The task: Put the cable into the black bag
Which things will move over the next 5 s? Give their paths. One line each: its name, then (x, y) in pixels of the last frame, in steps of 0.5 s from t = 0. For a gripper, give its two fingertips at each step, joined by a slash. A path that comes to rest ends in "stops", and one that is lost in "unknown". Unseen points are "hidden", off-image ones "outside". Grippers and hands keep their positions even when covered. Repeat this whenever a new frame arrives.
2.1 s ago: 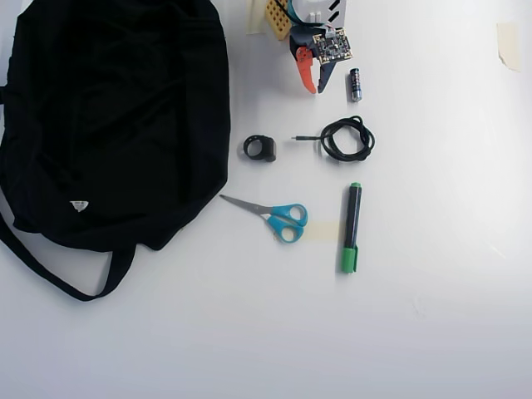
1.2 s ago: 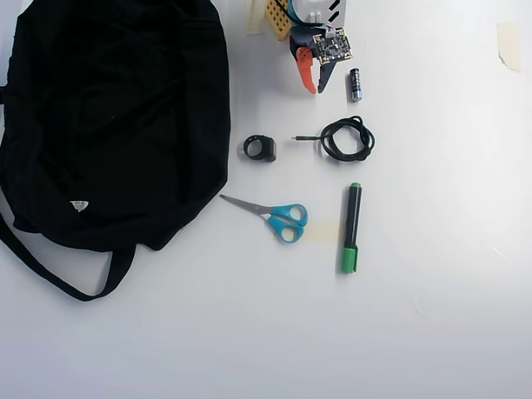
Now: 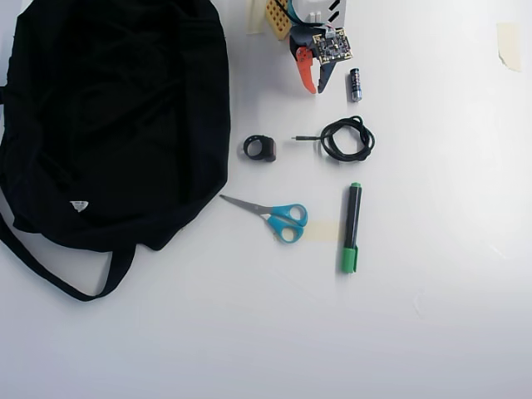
orange and blue gripper: (314, 93)/(320, 92) (317, 100)/(323, 99) (325, 125)/(331, 125) (336, 163)/(344, 163) (347, 200)/(356, 200) (347, 216)/(357, 216) (345, 226)/(356, 227) (344, 223)/(354, 225) (343, 199)/(352, 201) (339, 152)/(347, 152) (336, 124)/(344, 123)

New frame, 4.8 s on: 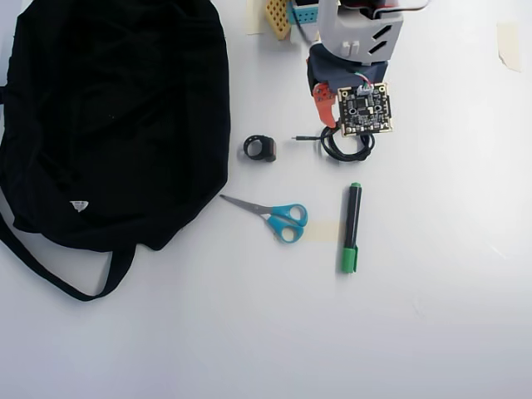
orange and blue gripper: (333, 127)/(342, 127) (340, 118)/(348, 117) (349, 115)/(357, 114) (358, 113)/(365, 110) (362, 115)/(369, 112) (359, 124)/(366, 121) (353, 138)/(359, 133) (349, 145)/(356, 139) (341, 146)/(352, 137) (329, 146)/(353, 132) (319, 148)/(353, 129)

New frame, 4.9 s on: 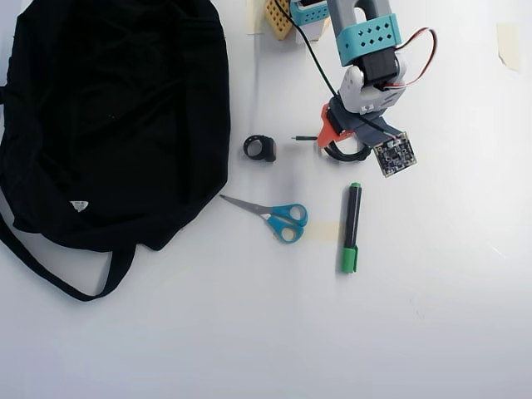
coiled black cable: (343, 139) (343, 139) (343, 139) (343, 139) (343, 139) (343, 139) (343, 139) (343, 139) (345, 138) (357, 134) (363, 132)
orange and blue gripper: (319, 147)/(353, 129) (316, 151)/(354, 130) (314, 154)/(355, 130) (315, 157)/(357, 133) (318, 158)/(360, 135) (316, 159)/(359, 137) (312, 158)/(356, 137) (312, 157)/(355, 136) (316, 156)/(355, 136) (337, 146)/(355, 136) (347, 141)/(355, 136)

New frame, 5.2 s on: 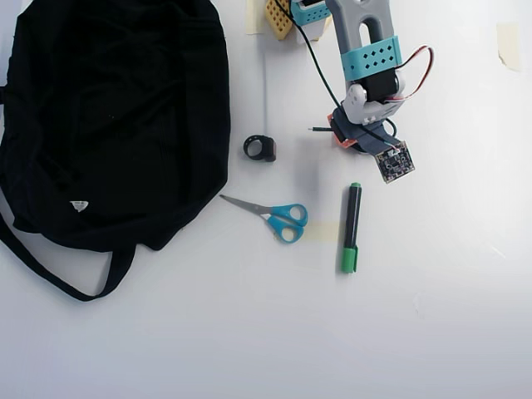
coiled black cable: (363, 132) (369, 136) (377, 131) (375, 126) (357, 120) (333, 122) (276, 118) (209, 76) (134, 49) (136, 78) (136, 77)
orange and blue gripper: (347, 141)/(355, 136) (353, 145)/(361, 140) (360, 142)/(368, 137) (356, 137)/(364, 132) (335, 129)/(343, 126) (308, 126)/(318, 126) (252, 115)/(260, 116) (191, 66)/(199, 72) (127, 31)/(133, 41) (154, 58)/(161, 71) (233, 84)/(240, 91)

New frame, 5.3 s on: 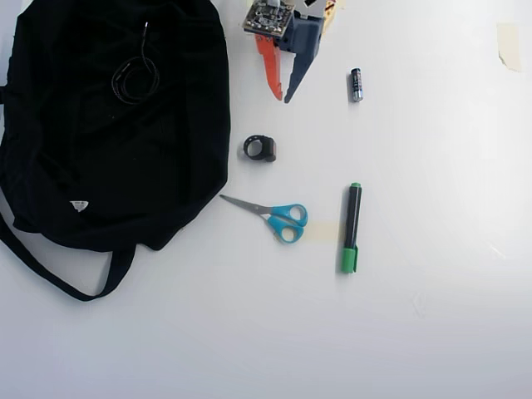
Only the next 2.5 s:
orange and blue gripper: (280, 100)/(287, 103) (294, 107)/(301, 109) (301, 95)/(307, 96) stops

